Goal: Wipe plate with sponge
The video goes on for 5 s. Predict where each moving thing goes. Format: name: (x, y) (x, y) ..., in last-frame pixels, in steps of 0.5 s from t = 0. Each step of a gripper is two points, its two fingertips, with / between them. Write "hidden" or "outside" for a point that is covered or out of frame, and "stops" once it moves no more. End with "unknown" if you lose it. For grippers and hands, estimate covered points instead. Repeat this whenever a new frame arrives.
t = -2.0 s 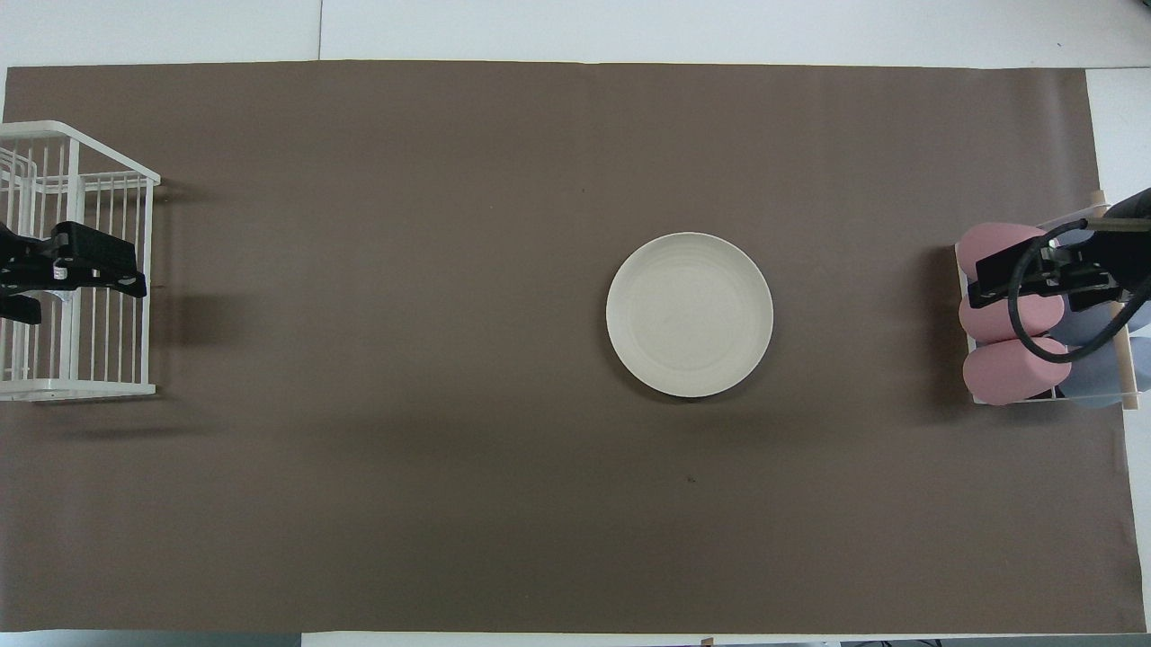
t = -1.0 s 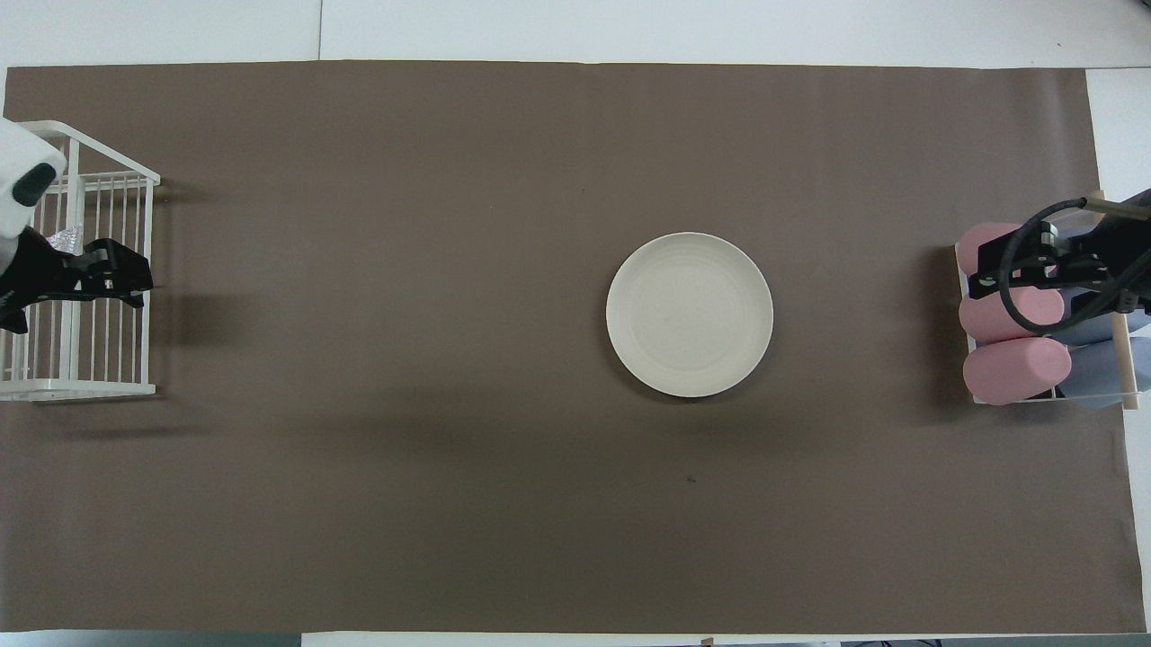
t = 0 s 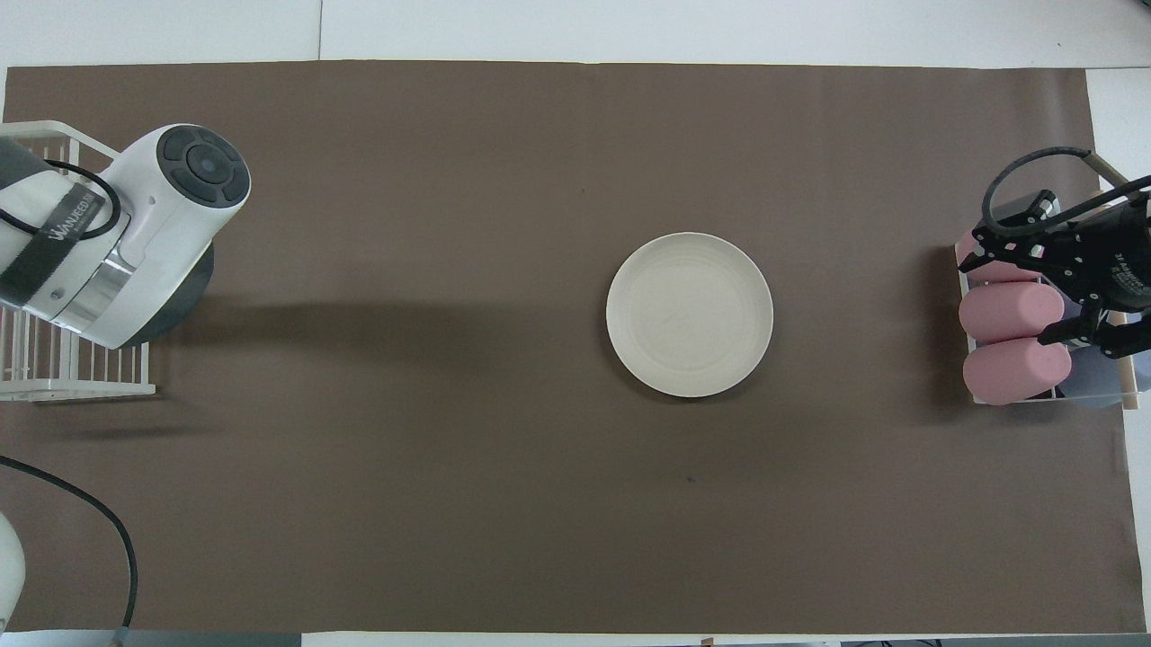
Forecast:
silver mesh sponge: hidden hidden hidden hidden (121, 282) (203, 275) (292, 307) (341, 338) (392, 367) (410, 393) (428, 406)
robot's left gripper: (122, 265)/(25, 256) (107, 261)/(13, 248) (67, 259)/(49, 256) (58, 255)/(52, 253) (125, 255)/(118, 256) (190, 256)/(186, 260) (271, 290)/(269, 294) (308, 320)/(309, 324) (361, 360)/(363, 362) (375, 384)/(378, 385) (405, 393)/(408, 394)
robot's right gripper: (1042, 330)/(967, 265) (966, 355)/(921, 267) (945, 358)/(901, 270) (828, 340)/(801, 244) (779, 346)/(755, 253) (750, 344)/(720, 253) (677, 326)/(648, 240) (677, 325)/(648, 239) (666, 332)/(637, 246) (588, 385)/(568, 295) (475, 454)/(461, 356)

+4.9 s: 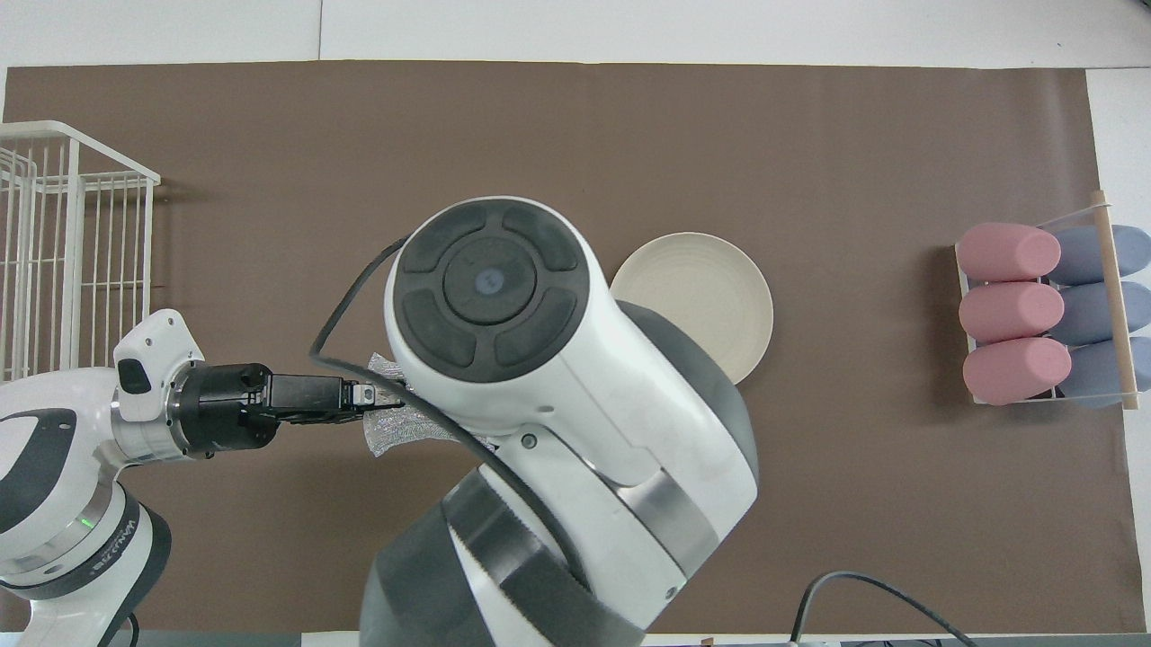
silver mesh sponge: (428, 406) hidden hidden hidden hidden hidden (638, 329) (667, 349) (684, 339) (701, 330) (667, 341)
robot's left gripper: (401, 391)/(404, 392) (408, 394)/(410, 395) (407, 393)/(409, 394) (407, 394)/(409, 394) (391, 388)/(412, 397) (372, 386)/(407, 399) (378, 385)/(399, 397) (380, 337)/(376, 360) (374, 350)/(336, 367) (372, 340)/(323, 360) (356, 336)/(308, 362)
robot's right gripper: (507, 447)/(492, 351) (456, 456)/(443, 359) (452, 442)/(441, 360) (450, 405)/(448, 389) (458, 393)/(457, 381) (563, 331)/(559, 320) (635, 325)/(632, 316) (678, 339)/(674, 332) (691, 319)/(686, 312) (710, 311)/(705, 304) (661, 328)/(657, 322)

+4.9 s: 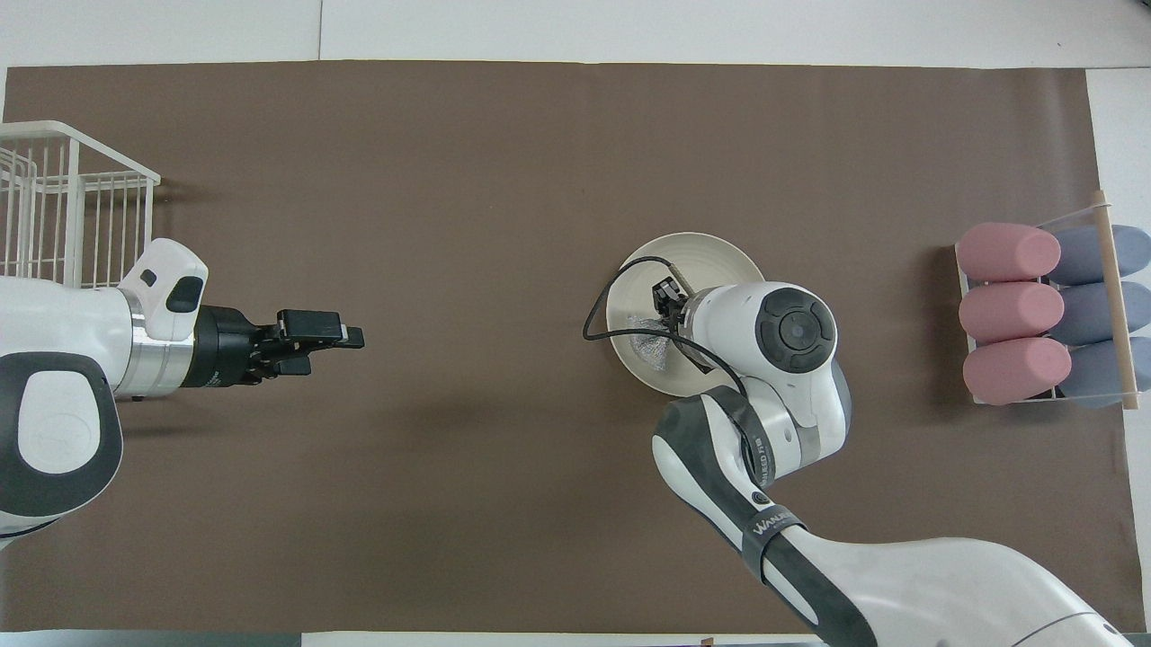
silver mesh sponge: (662, 343) (693, 332) (718, 322) (660, 337) (638, 346) (646, 359) (650, 394) (645, 406) (635, 390) stops
robot's left gripper: (358, 336)/(309, 362) (350, 339)/(299, 363) (350, 339)/(299, 363) (349, 339)/(298, 363) (349, 339)/(298, 363) (348, 337)/(297, 362) (371, 318)/(334, 354) (434, 348)/(416, 377) (569, 440)/(539, 434) (627, 440)/(589, 435) (635, 404)/(598, 404)
robot's right gripper: (667, 326)/(663, 319) (672, 322)/(668, 316) (718, 302)/(713, 296) (660, 319)/(656, 312) (642, 330)/(639, 323) (658, 349)/(654, 340) (655, 399)/(650, 388) (659, 394)/(655, 382) (645, 383)/(641, 371) stops

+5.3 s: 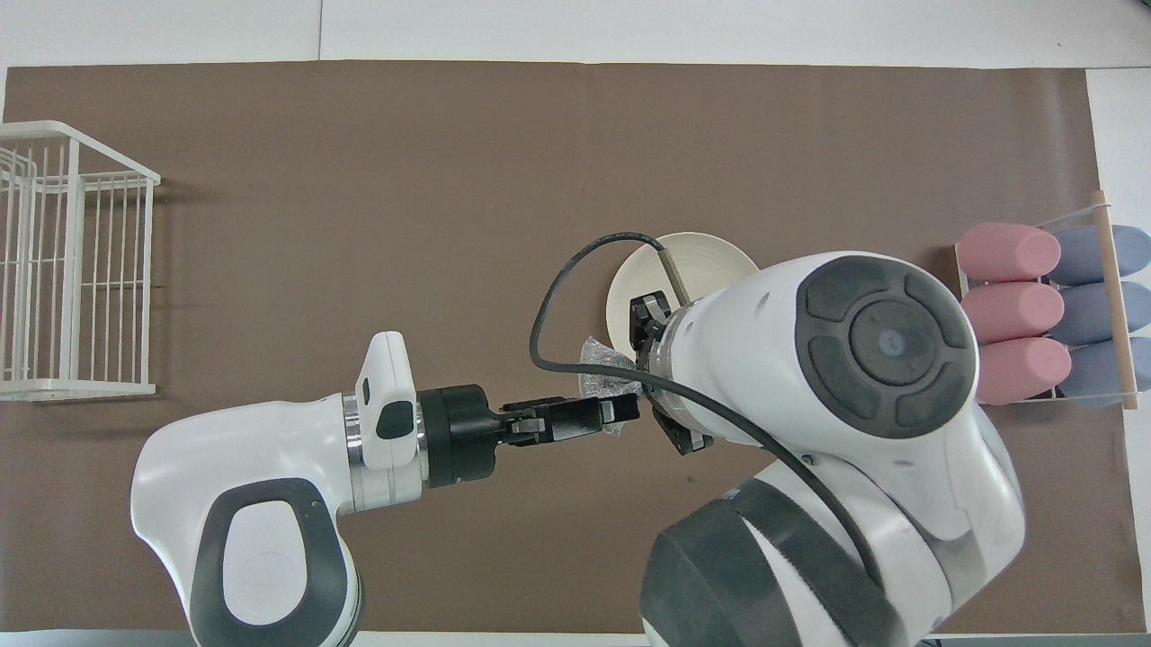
silver mesh sponge: (633, 383) (629, 373) (626, 365) (589, 363) (501, 373) (380, 374) (309, 379) hidden hidden hidden hidden
robot's left gripper: (635, 401)/(619, 402) (623, 397)/(620, 397) (619, 394)/(617, 394) (581, 387)/(578, 388) (488, 397)/(484, 398) (381, 392)/(376, 393) (246, 401)/(240, 401) (148, 394)/(141, 394) (63, 323)/(56, 322) (39, 273)/(32, 271) (46, 260)/(40, 258)
robot's right gripper: (644, 380)/(640, 368) (642, 380)/(637, 364) (692, 387)/(659, 304) (880, 346)/(805, 284) (1007, 316)/(916, 296) (1050, 307)/(950, 311) (1075, 311)/(976, 319) (1065, 300)/(969, 310) (1088, 306)/(991, 313) (1096, 308)/(999, 313) (1109, 311)/(1010, 309)

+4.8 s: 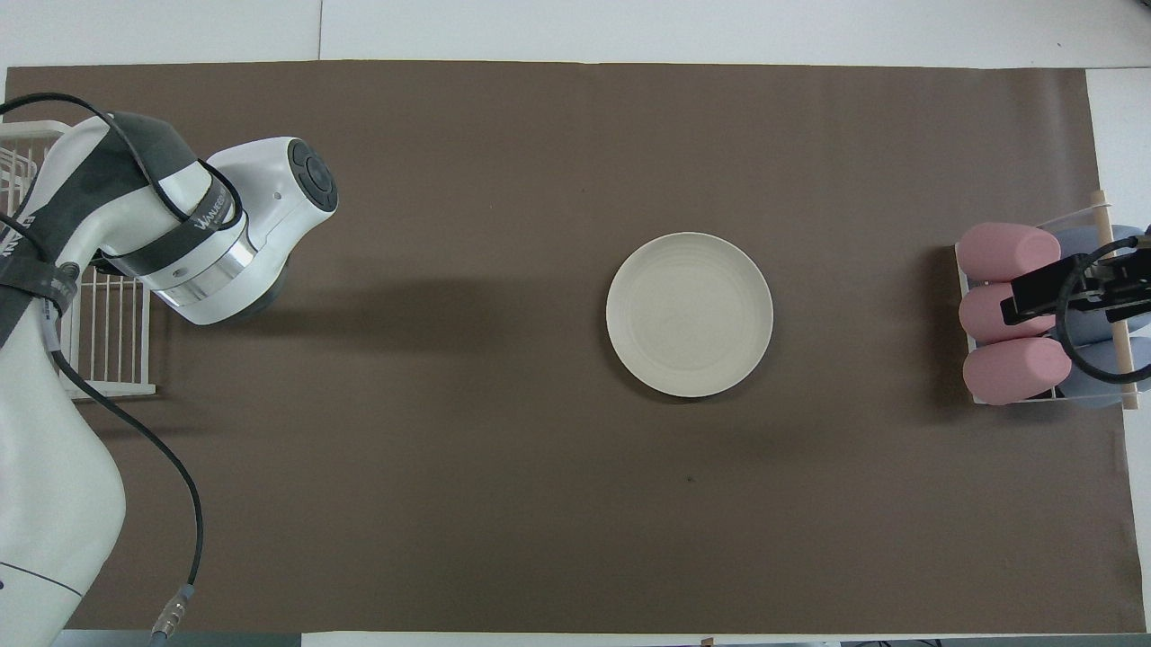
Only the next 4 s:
robot's left gripper: (45, 259)/(39, 256) (46, 262)/(40, 259) (55, 267)/(29, 255) (92, 278)/(9, 240) (120, 275)/(25, 253) (126, 276)/(21, 288) (142, 289)/(44, 312) (125, 299)/(22, 308) (135, 292)/(33, 307)
robot's right gripper: (1106, 309)/(1009, 312) (1110, 306)/(1012, 302) (1109, 307)/(1011, 302) (1109, 307)/(1011, 302) (1108, 305)/(1009, 301) (1107, 297)/(1008, 294) (1110, 287)/(1010, 284) (1122, 287)/(1019, 284) (1123, 287)/(1019, 285)

